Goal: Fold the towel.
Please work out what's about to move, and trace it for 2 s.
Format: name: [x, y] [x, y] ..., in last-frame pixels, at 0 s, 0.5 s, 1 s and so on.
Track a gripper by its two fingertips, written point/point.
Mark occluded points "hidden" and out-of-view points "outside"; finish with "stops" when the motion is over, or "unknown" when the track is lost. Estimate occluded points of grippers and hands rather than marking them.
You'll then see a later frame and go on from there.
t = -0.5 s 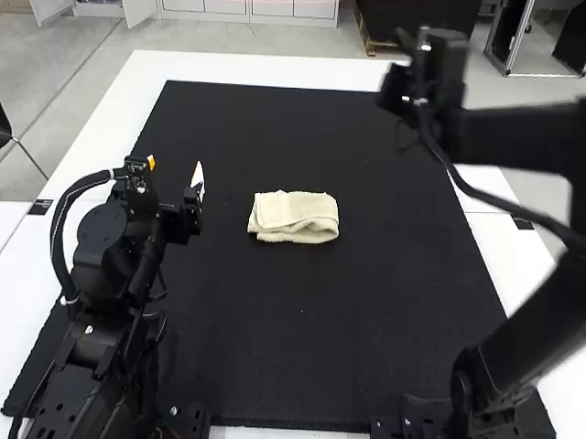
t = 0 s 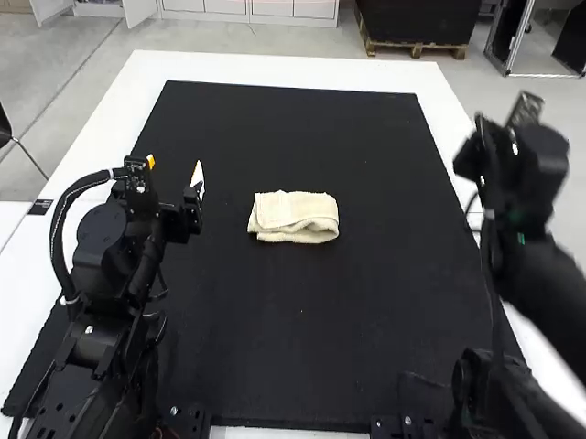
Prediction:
robot's left gripper: [155, 165]/[199, 167] [155, 167]/[198, 168] [145, 182]/[190, 180] [145, 189]/[190, 188] [145, 189]/[190, 188]
robot's right gripper: [481, 112]/[481, 112] [497, 163]/[497, 163] [483, 193]/[483, 193] [478, 208]/[478, 208] [453, 206]/[500, 213]

